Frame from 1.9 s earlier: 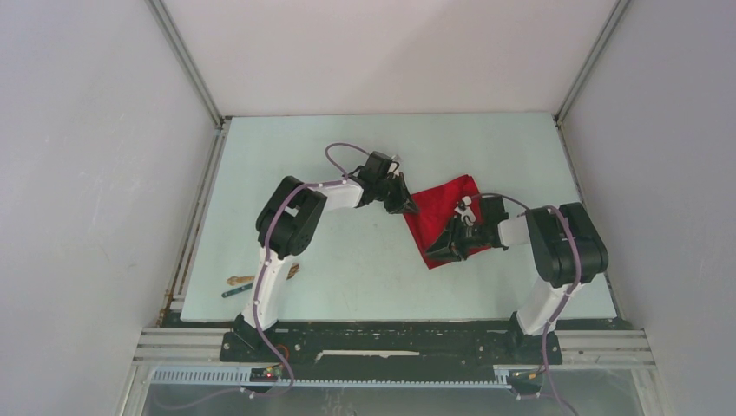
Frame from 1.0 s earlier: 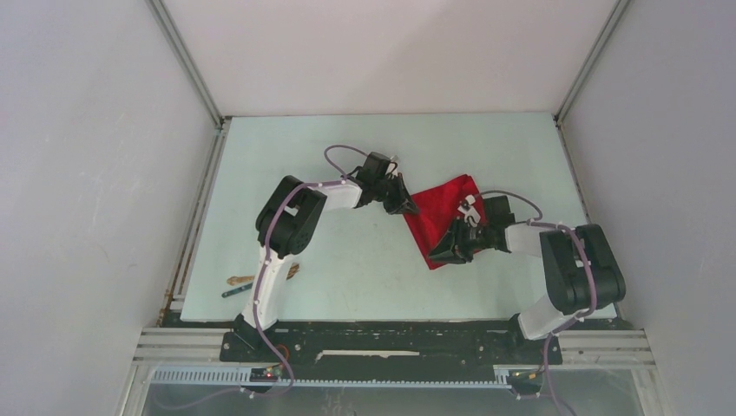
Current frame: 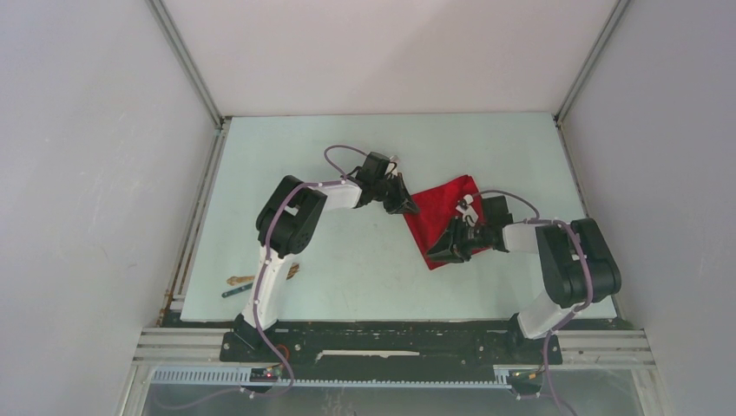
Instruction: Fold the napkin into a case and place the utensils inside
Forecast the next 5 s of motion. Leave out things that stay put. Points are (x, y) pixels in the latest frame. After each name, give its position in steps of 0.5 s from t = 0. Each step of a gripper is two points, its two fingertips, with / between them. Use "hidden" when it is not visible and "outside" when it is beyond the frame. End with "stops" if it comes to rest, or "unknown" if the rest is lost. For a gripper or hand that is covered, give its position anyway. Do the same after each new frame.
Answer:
robot's left gripper: (419, 210)/(419, 210) (419, 210)/(419, 210) (419, 210)/(419, 210) (419, 209)/(419, 209) (420, 210)/(420, 210) (419, 210)/(419, 210) (420, 210)/(420, 210) (419, 211)/(420, 210) (389, 199)/(397, 190) (345, 238)/(356, 230) (345, 241)/(356, 233)
robot's right gripper: (426, 254)/(429, 258) (429, 241)/(435, 248) (427, 225)/(433, 234) (440, 216)/(443, 227) (441, 202)/(444, 214) (438, 180)/(443, 192) (449, 170)/(452, 183) (473, 157)/(478, 173) (416, 222)/(434, 218) (426, 262)/(438, 256) (426, 262)/(438, 255)

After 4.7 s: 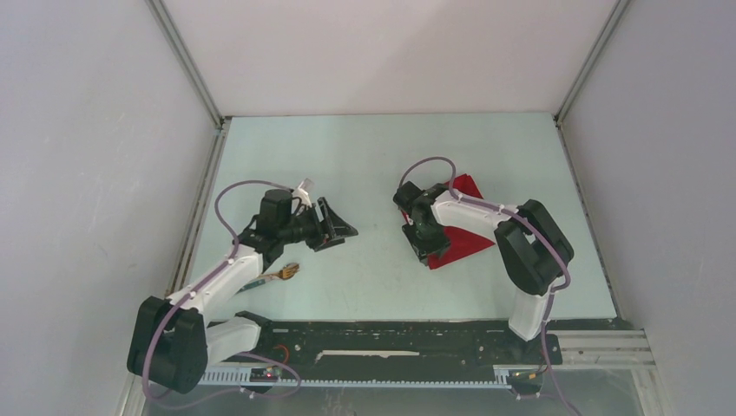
robot's left gripper: (344, 239)/(356, 232) (345, 242)/(357, 234) (347, 243)/(360, 232) (386, 234)/(397, 215) (402, 221)/(409, 203) (406, 216)/(411, 205) (409, 211)/(411, 207) stops
robot's right gripper: (427, 263)/(438, 257) (426, 262)/(435, 257) (432, 254)/(432, 254) (429, 254)/(429, 254) (429, 249)/(429, 249) (429, 249)/(429, 249) (429, 251)/(429, 251) (428, 253)/(428, 253) (418, 261)/(433, 253) (408, 240)/(426, 231) (407, 237)/(422, 229)

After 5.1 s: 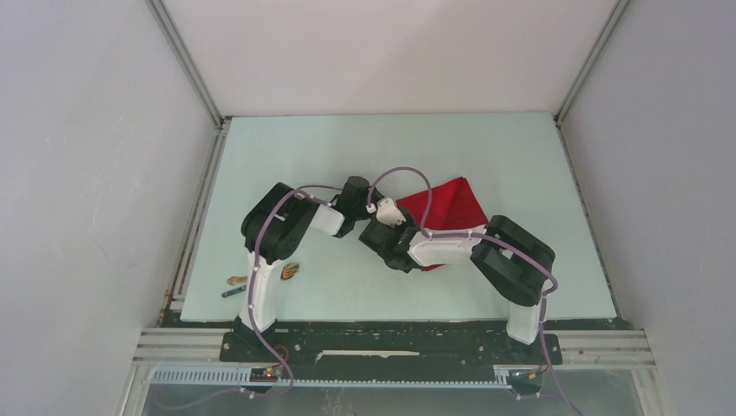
red cloth napkin: (442, 223) (442, 223) (442, 223) (442, 224) (414, 235) (374, 247) (364, 251) (373, 252) (381, 253) (381, 253) (384, 246)
robot's left gripper: (408, 211)/(408, 211) (408, 211)/(408, 211) (408, 211)/(408, 211) (408, 211)/(408, 211) (398, 204)/(398, 204) (356, 183)/(356, 183) (401, 223)/(401, 223) (414, 217)/(421, 218) (404, 201)/(427, 202) (356, 269)/(377, 271) (344, 250)/(365, 246)
robot's right gripper: (409, 240)/(422, 233) (420, 248)/(426, 245) (422, 253)/(429, 249) (427, 254)/(427, 254) (411, 256)/(411, 256) (369, 253)/(369, 253) (404, 281)/(404, 281) (408, 287)/(413, 288) (427, 270)/(445, 277) (423, 224)/(430, 229) (420, 213)/(420, 213)

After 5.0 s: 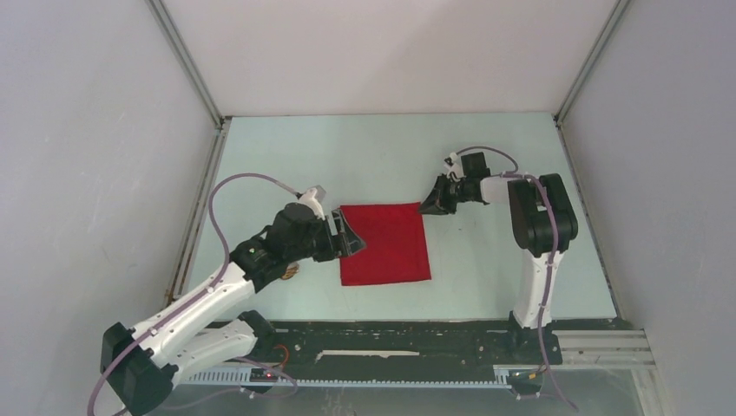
robot's left gripper: (343, 247)/(364, 243) (357, 210)/(363, 206) (357, 214)/(359, 212) (355, 207)/(365, 201) (351, 212)/(358, 208) (340, 216)/(352, 208) (279, 196)/(303, 182) (252, 222)/(280, 211) (257, 228)/(286, 219) (256, 231)/(285, 222) (271, 237)/(298, 227)
robot's right gripper: (419, 211)/(420, 211) (411, 234)/(424, 237) (420, 268)/(428, 272) (415, 257)/(427, 260) (413, 269)/(422, 273) (420, 263)/(430, 268) (382, 257)/(408, 249) (351, 287)/(371, 279) (353, 288)/(371, 281) (361, 285)/(370, 282) (369, 280)/(369, 280)

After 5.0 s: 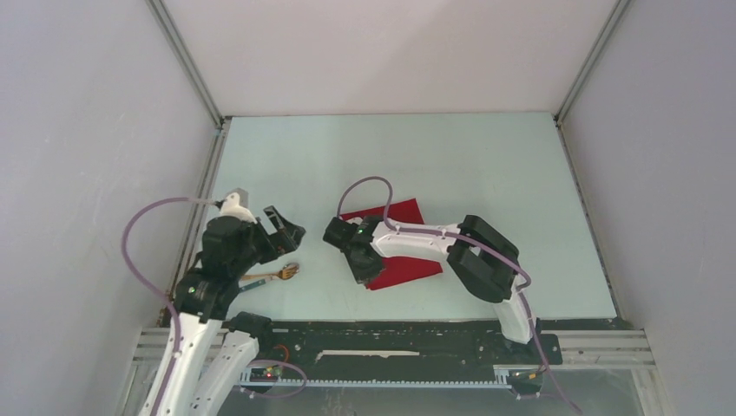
red cloth napkin: (391, 245) (392, 244) (394, 243) (394, 242) (394, 242) (399, 244) (407, 243) (417, 244) (421, 244) stops
robot's left gripper: (276, 240)/(302, 229) (320, 253)/(335, 233) (338, 238)/(350, 222) (338, 227)/(347, 216) (339, 223)/(346, 215) (347, 218)/(347, 218) (359, 208)/(359, 208) (374, 202)/(374, 202) (382, 200)/(382, 200) (402, 204)/(402, 204) (416, 205)/(416, 205)
robot's right gripper: (369, 280)/(369, 280) (373, 279)/(373, 279) (375, 275)/(375, 275) (375, 274)/(375, 274) (377, 274)/(377, 274) (381, 277)/(381, 277) (394, 273)/(394, 273) (406, 270)/(406, 270) (414, 271)/(414, 271) (421, 277)/(421, 277) (427, 281)/(427, 281)

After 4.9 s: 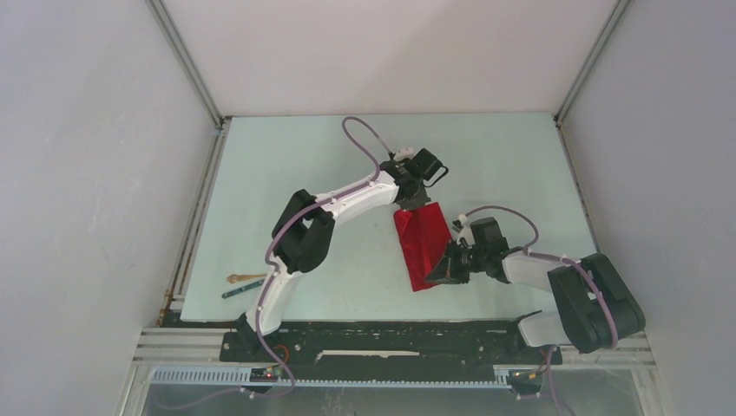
robot's left gripper: (416, 204)/(416, 204) (412, 205)/(412, 205) (411, 207)/(411, 207) (409, 201)/(409, 201) (409, 200)/(409, 200) (409, 206)/(409, 206) (411, 206)/(411, 206) (413, 204)/(413, 204) (413, 204)/(413, 204) (400, 207)/(415, 203) (401, 207)/(410, 203)
robot's right gripper: (427, 281)/(427, 281) (430, 278)/(430, 278) (430, 278)/(430, 278) (430, 271)/(442, 275) (426, 254)/(444, 257) (420, 224)/(437, 227) (420, 227)/(431, 229) (421, 230)/(429, 232) (419, 235)/(428, 237) (422, 239)/(422, 239) (419, 238)/(419, 238)

